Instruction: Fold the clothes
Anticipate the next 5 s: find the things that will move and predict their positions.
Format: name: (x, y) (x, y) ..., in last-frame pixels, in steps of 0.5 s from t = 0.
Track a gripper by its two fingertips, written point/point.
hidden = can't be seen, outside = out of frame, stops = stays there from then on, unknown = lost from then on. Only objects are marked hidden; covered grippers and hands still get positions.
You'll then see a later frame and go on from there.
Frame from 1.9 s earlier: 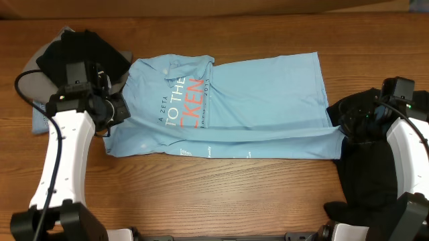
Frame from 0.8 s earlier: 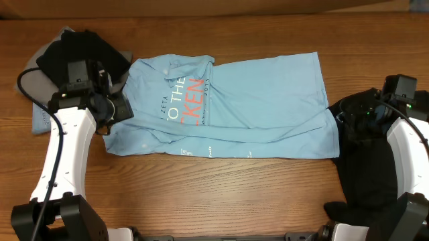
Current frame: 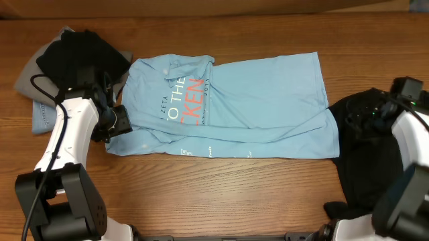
crumpled black garment: (381, 158) (385, 159) (404, 173) stops
robot's left gripper: (111, 136)/(128, 130) (111, 133)/(127, 127) (108, 134)/(125, 127) (107, 132)/(124, 126) (106, 131)/(125, 124) (109, 128)/(130, 122) (109, 128)/(131, 121) stops
robot's right gripper: (345, 120)/(353, 129) (359, 135)/(361, 138) (405, 139)/(412, 156) (370, 104)/(380, 116) (330, 112)/(342, 119) (325, 112)/(335, 118) (326, 114)/(327, 114) (324, 108)/(335, 114) (320, 109)/(327, 113) (327, 111)/(328, 112) (331, 114)/(332, 114)

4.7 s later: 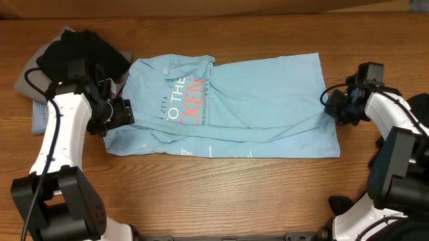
robot's left gripper: (110, 127)/(133, 120) (110, 127)/(133, 120) (120, 129)/(143, 124) (150, 139)/(169, 138) (155, 136)/(167, 135) (162, 134)/(162, 134) (161, 110)/(162, 110) (152, 123)/(162, 121) (168, 132)/(168, 132) (169, 116)/(170, 116) (167, 98)/(170, 98)

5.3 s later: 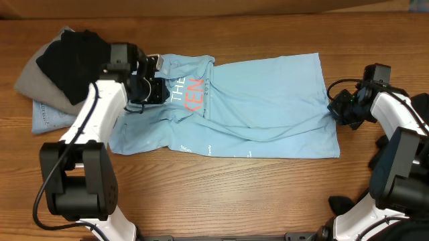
robot's left gripper: (166, 94)/(169, 94) (175, 117)/(182, 118) (169, 114)/(179, 117) (169, 115)/(180, 118) (175, 114)/(175, 114) (170, 96)/(181, 100) (137, 116)/(147, 117) (139, 124)/(150, 123) (145, 124)/(145, 123) (141, 102)/(141, 102) (131, 94)/(150, 93)
robot's right gripper: (331, 114)/(331, 114) (327, 108)/(340, 122) (339, 93)/(352, 107) (322, 91)/(337, 104) stops

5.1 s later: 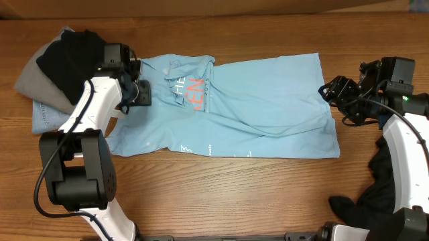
robot's left gripper: (133, 101)/(148, 100) (109, 131)/(121, 128) (109, 148)/(120, 143) (112, 151)/(113, 151) (103, 155)/(103, 155) (102, 155)/(103, 155) (102, 156)/(102, 156) (94, 157)/(98, 155) (97, 154)/(102, 151) (110, 105)/(120, 102) (137, 92)/(150, 92)
robot's right gripper: (319, 91)/(336, 104) (320, 100)/(339, 115) (320, 104)/(338, 119) (322, 105)/(340, 120) (326, 126)/(340, 139) (329, 144)/(344, 157) (332, 157)/(334, 158) (342, 150)/(352, 158) (335, 113)/(345, 121) (322, 83)/(332, 89) (318, 91)/(326, 96)

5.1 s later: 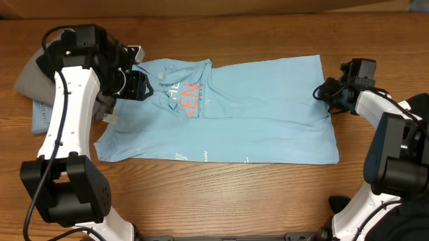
light blue printed t-shirt: (223, 112) (223, 112) (223, 112) (223, 112) (225, 112) (232, 110) stops
robot's left gripper: (138, 92)/(151, 92) (139, 92)/(151, 92) (147, 90)/(160, 92) (150, 91)/(162, 93) (149, 93)/(162, 94) (151, 89)/(165, 92) (167, 83)/(177, 86) (165, 83)/(178, 87) (161, 74)/(175, 77) (168, 77)/(168, 77) (160, 53)/(161, 53)
robot's right gripper: (320, 92)/(325, 95) (342, 95)/(348, 99) (326, 75)/(338, 81) (316, 81)/(325, 85) (323, 85)/(323, 85) (331, 80)/(343, 88) (348, 63)/(362, 72) (346, 69)/(360, 78) (345, 71)/(359, 81) (344, 73)/(358, 82) (350, 58)/(364, 67)

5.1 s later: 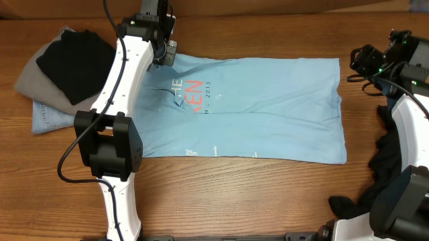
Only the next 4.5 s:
light blue printed t-shirt: (232, 109) (233, 110) (233, 110) (233, 110) (233, 110) (233, 110) (233, 110) (234, 111) (234, 115) (229, 124)
robot's left gripper: (159, 57)/(159, 57) (155, 70)/(155, 70) (156, 72)/(156, 72) (156, 72)/(156, 72) (156, 71)/(156, 71) (156, 70)/(156, 70) (157, 71)/(157, 71) (156, 72)/(156, 72) (150, 82)/(151, 82) (136, 88)/(136, 88)
robot's right gripper: (353, 53)/(367, 61) (347, 49)/(360, 57) (336, 59)/(349, 69) (331, 51)/(345, 60) (326, 60)/(339, 68) (328, 61)/(341, 69) (329, 64)/(332, 66) (340, 61)/(341, 61) (346, 67)/(347, 67) (342, 101)/(343, 101)

